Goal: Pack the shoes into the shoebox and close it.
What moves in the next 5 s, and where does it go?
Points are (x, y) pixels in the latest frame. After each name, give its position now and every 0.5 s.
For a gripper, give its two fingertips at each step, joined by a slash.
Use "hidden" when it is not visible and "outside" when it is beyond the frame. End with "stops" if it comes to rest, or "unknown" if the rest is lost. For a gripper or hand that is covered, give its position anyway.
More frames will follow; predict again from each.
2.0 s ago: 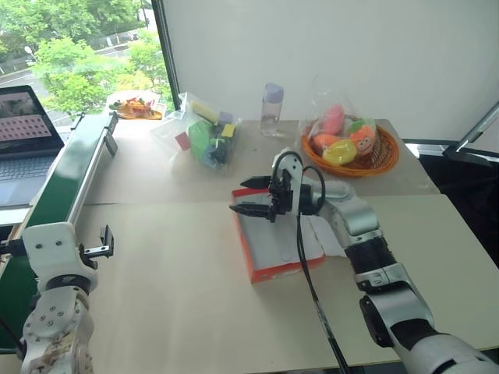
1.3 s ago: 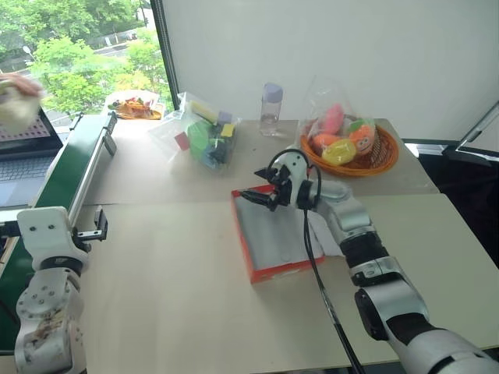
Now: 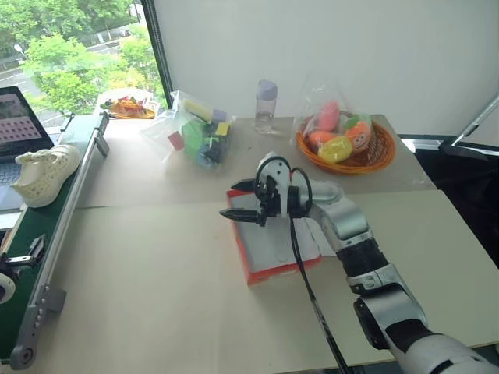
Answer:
cream perforated shoe: (46, 175) (25, 209) (32, 217) (98, 158) (171, 154) (244, 150) (254, 143) (278, 196) (302, 230) (298, 237) (298, 237)
red shoebox with hinged lid: (284, 231) (281, 231) (292, 231) (292, 231) (290, 231) (289, 231) (289, 231) (289, 231) (296, 233) stops
left gripper: (0, 242)/(43, 235) (0, 234)/(33, 229) (0, 227)/(47, 239) (69, 172)/(113, 180) (141, 169)/(180, 178) (213, 165)/(246, 175) (207, 171)/(238, 184) (205, 190)/(233, 205) (213, 210)/(237, 235) stops
right gripper: (219, 212)/(231, 187) (221, 210)/(233, 185) (224, 207)/(237, 182) (219, 183)/(236, 164) (233, 163)/(246, 152) (247, 143)/(255, 140) (264, 132)/(271, 129) (280, 184)/(289, 176) (297, 218)/(299, 204) (280, 225)/(289, 213) (272, 201)/(275, 195)

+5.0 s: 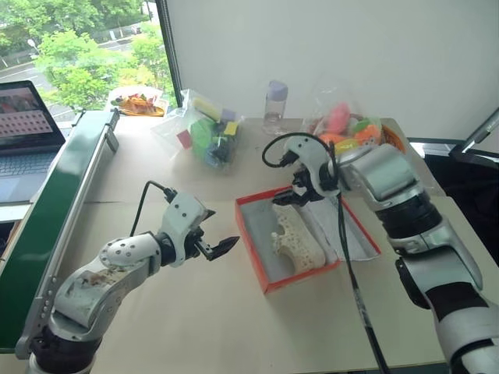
cream perforated shoe: hidden hidden (23, 108) (65, 128) (65, 152) (46, 183) (26, 216) (69, 202) (124, 176) (189, 156) (218, 157)
left gripper: (215, 211)/(239, 237) (153, 206)/(187, 217) (35, 230)/(121, 232) (7, 229)/(107, 226) (1, 220)/(82, 216) (0, 211)/(59, 209) (0, 209)/(49, 218) (50, 191)/(88, 198) (112, 167)/(143, 172) (181, 148)/(202, 153) (210, 150)/(231, 156)
right gripper: (272, 201)/(275, 195) (247, 200)/(258, 177) (217, 211)/(226, 182) (199, 221)/(207, 190) (198, 228)/(204, 196) (205, 219)/(213, 190) (215, 198)/(230, 175) (222, 192)/(235, 174) (229, 182)/(241, 172) (235, 170)/(244, 167) (244, 154)/(252, 151)

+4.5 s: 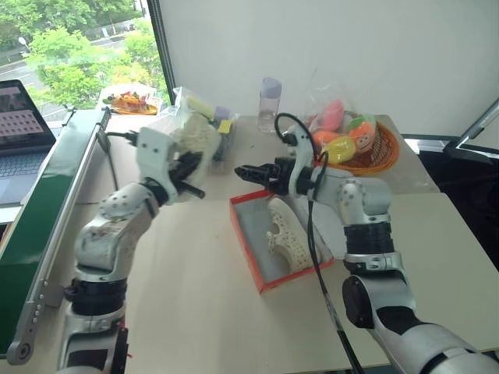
cream perforated shoe: (189, 156) (218, 157) (247, 158) (273, 160) (272, 224) (278, 238) (271, 241) (269, 242) stops
left gripper: (181, 148)/(202, 153) (210, 150)/(231, 156) (239, 152)/(260, 159) (205, 171)/(228, 185) (201, 182)/(224, 196) (197, 182)/(220, 196) (198, 183)/(222, 197) (200, 183)/(224, 196) (207, 184)/(229, 199) (219, 198)/(234, 219) (231, 200)/(241, 225)
right gripper: (235, 170)/(244, 167) (244, 154)/(252, 151) (254, 137)/(260, 135) (277, 130)/(284, 127) (264, 195)/(271, 189) (264, 218)/(272, 210) (257, 224)/(262, 215) (255, 225)/(258, 214) (266, 204)/(277, 196) (320, 200)/(340, 187) (363, 263)/(377, 262)

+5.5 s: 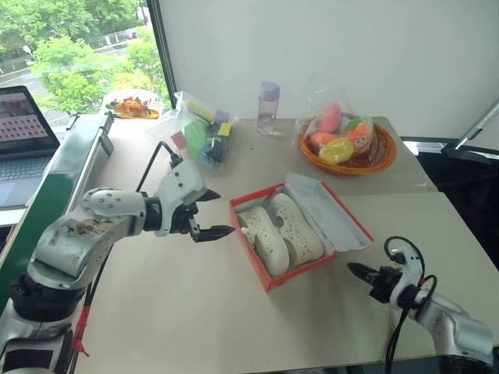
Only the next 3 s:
red shoebox with hinged lid: (296, 229) (301, 224) (300, 213) (286, 230) (283, 235) stops
left gripper: (221, 196)/(235, 228) (216, 196)/(232, 228) (217, 198)/(232, 230) (212, 202)/(228, 234) (210, 207)/(229, 238) (209, 212)/(229, 242) (200, 213)/(224, 240)
right gripper: (348, 264)/(355, 264) (344, 238)/(352, 232) (344, 211)/(355, 207) (292, 198)/(303, 193) (276, 207)/(287, 195) (287, 221)/(299, 199) (309, 222)/(320, 196)

